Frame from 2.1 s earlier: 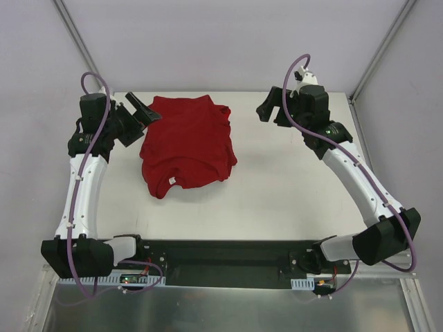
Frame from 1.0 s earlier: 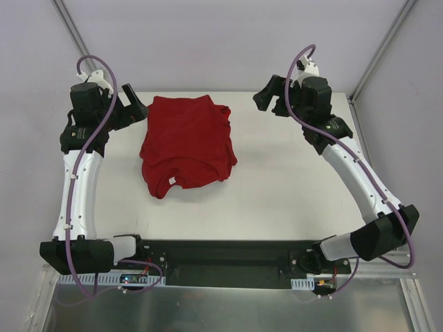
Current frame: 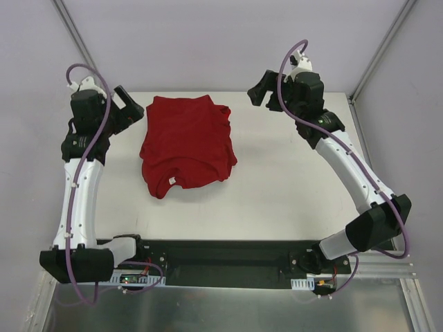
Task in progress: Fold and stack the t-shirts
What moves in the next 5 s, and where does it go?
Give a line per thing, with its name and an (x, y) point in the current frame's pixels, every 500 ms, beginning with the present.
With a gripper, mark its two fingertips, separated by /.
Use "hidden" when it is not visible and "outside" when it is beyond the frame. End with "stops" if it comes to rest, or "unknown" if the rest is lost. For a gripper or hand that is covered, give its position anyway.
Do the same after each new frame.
dark red t-shirt: (187, 143) (187, 143) (187, 143) (187, 143) (187, 143) (187, 143) (187, 143) (187, 143) (186, 143) (184, 141) (153, 130)
robot's left gripper: (120, 121)/(142, 108) (133, 141)/(153, 129) (146, 142)/(165, 133) (182, 131)/(205, 129) (228, 120)/(252, 124) (240, 139)/(264, 144) (227, 136)/(253, 141) (196, 149)/(223, 150) (231, 141)/(255, 147) (226, 160)/(249, 165) (194, 152)/(216, 150)
robot's right gripper: (249, 91)/(271, 95) (246, 109)/(268, 111) (243, 122)/(264, 123) (250, 112)/(272, 114) (295, 118)/(317, 129) (308, 121)/(330, 133) (289, 118)/(310, 126) (258, 133)/(277, 140) (300, 126)/(320, 139) (305, 136)/(325, 149) (295, 136)/(315, 149)

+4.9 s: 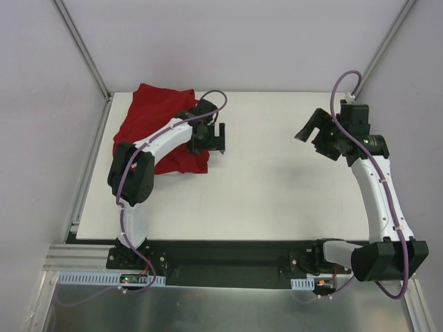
dark red t-shirt: (160, 133) (131, 119) (122, 113) stops
white laundry basket: (160, 136) (132, 121) (123, 115) stops
robot's left gripper: (199, 154)/(221, 152) (169, 131)/(189, 126) (168, 122)/(187, 116) (198, 122)/(221, 121) (181, 145)/(203, 137) (177, 139)/(198, 129) (144, 127)/(161, 110) (104, 138)/(115, 115) (103, 137)/(112, 118) (108, 137)/(115, 123) (107, 135)/(111, 127)
robot's right gripper: (297, 136)/(317, 149) (284, 127)/(305, 138) (284, 124)/(305, 135) (281, 114)/(303, 124) (245, 122)/(266, 128) (246, 114)/(267, 117) (278, 109)/(301, 114) (272, 113)/(293, 118) (270, 113)/(292, 118) (269, 110)/(291, 114) (272, 114)/(294, 119)

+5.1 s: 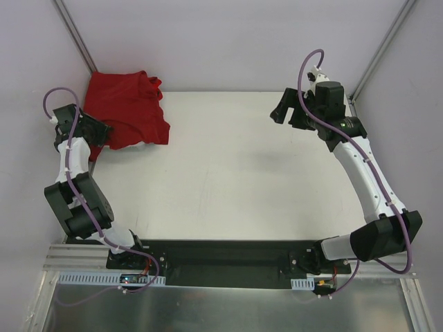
dark red t-shirt: (122, 113) (123, 112) (123, 112) (123, 112) (123, 111) (124, 110) (125, 109) (126, 109) (125, 112) (127, 115) (130, 124)
robot's left gripper: (108, 134)/(111, 127) (106, 123)/(106, 122) (103, 118)/(103, 117) (100, 134)/(108, 116) (99, 118)/(101, 111) (100, 115)/(100, 114) (96, 105)/(97, 104) (100, 100)/(101, 99) (115, 121)/(115, 120) (111, 92)/(112, 91) (120, 106)/(129, 99)
robot's right gripper: (272, 114)/(294, 119) (270, 117)/(292, 121) (268, 120)/(289, 124) (268, 120)/(289, 124) (268, 119)/(289, 124) (268, 122)/(289, 127) (268, 123)/(289, 127) (267, 124)/(288, 128) (267, 129)/(288, 133) stops

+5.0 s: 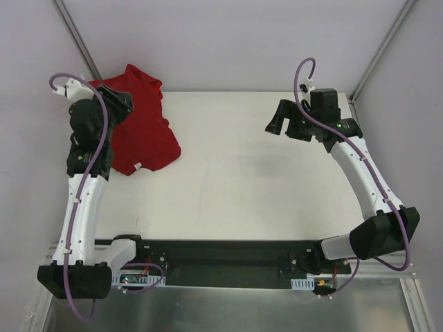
dark red t-shirt: (130, 124) (130, 124) (130, 121) (155, 120) (217, 132) (258, 169) stops
bright red t-shirt: hidden hidden hidden hidden (143, 124) (143, 124) (143, 125) (141, 126) (131, 88) (120, 82) (127, 102)
robot's left gripper: (119, 100)/(127, 94) (122, 141)/(131, 133) (124, 128)/(124, 127) (127, 100)/(127, 99) (242, 94)/(242, 94) (246, 166)/(253, 169) (147, 129)/(171, 124) (144, 132)/(146, 132) (116, 61)/(117, 60) (86, 60)/(87, 60) (109, 104)/(110, 104)
robot's right gripper: (267, 129)/(288, 134) (267, 130)/(287, 135) (268, 134)/(288, 139) (268, 134)/(289, 138) (281, 136)/(303, 143) (291, 138)/(314, 147) (271, 143)/(293, 148) (271, 144)/(293, 148) (269, 139)/(292, 144) (266, 140)/(288, 144) (262, 140)/(284, 145)

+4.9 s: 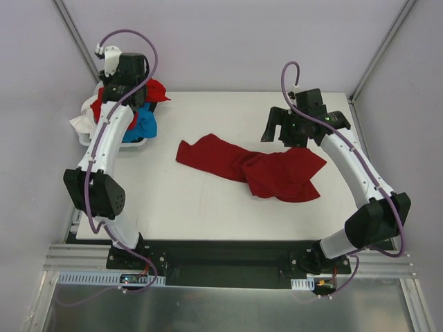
dark red t-shirt: (258, 169) (258, 169) (258, 169) (258, 169) (257, 169) (248, 167) (185, 142) (221, 173) stops
robot's left gripper: (104, 94)/(105, 94) (104, 118)/(105, 117) (98, 122)/(122, 109) (162, 131)/(188, 125) (239, 170)/(258, 171) (234, 155)/(234, 155) (209, 119)/(209, 119) (238, 155)/(262, 156) (180, 182)/(200, 175) (189, 197)/(208, 190) (201, 189)/(216, 182)
robot's right gripper: (263, 140)/(284, 144) (262, 142)/(284, 146) (260, 146)/(282, 149) (268, 156)/(292, 158) (299, 166)/(323, 176) (280, 172)/(304, 175) (257, 148)/(282, 148) (285, 168)/(311, 172) (235, 174)/(256, 168) (250, 177)/(251, 176) (279, 191)/(279, 191)

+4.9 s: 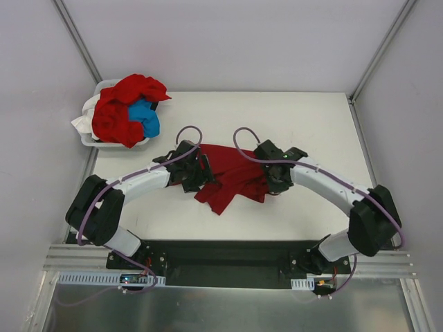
dark red t-shirt: (225, 173) (225, 174) (225, 174) (225, 174) (225, 173) (228, 170) (234, 164) stops
robot's left gripper: (201, 189)/(217, 182) (209, 198)/(223, 196) (216, 204)/(225, 203) (211, 214)/(221, 211) (217, 212)/(218, 212) (227, 132)/(227, 132) (255, 117)/(274, 122) (173, 136)/(192, 130) (177, 164)/(189, 157) (181, 158)/(190, 153) (188, 152)/(189, 152)
robot's right gripper: (278, 191)/(278, 191) (269, 193)/(292, 188) (256, 169)/(280, 164) (255, 178)/(278, 175) (254, 180)/(278, 176) (263, 171)/(288, 170) (294, 160)/(320, 168) (255, 155)/(279, 156) (246, 144)/(270, 146) (248, 146)/(271, 147) (255, 127)/(277, 130)

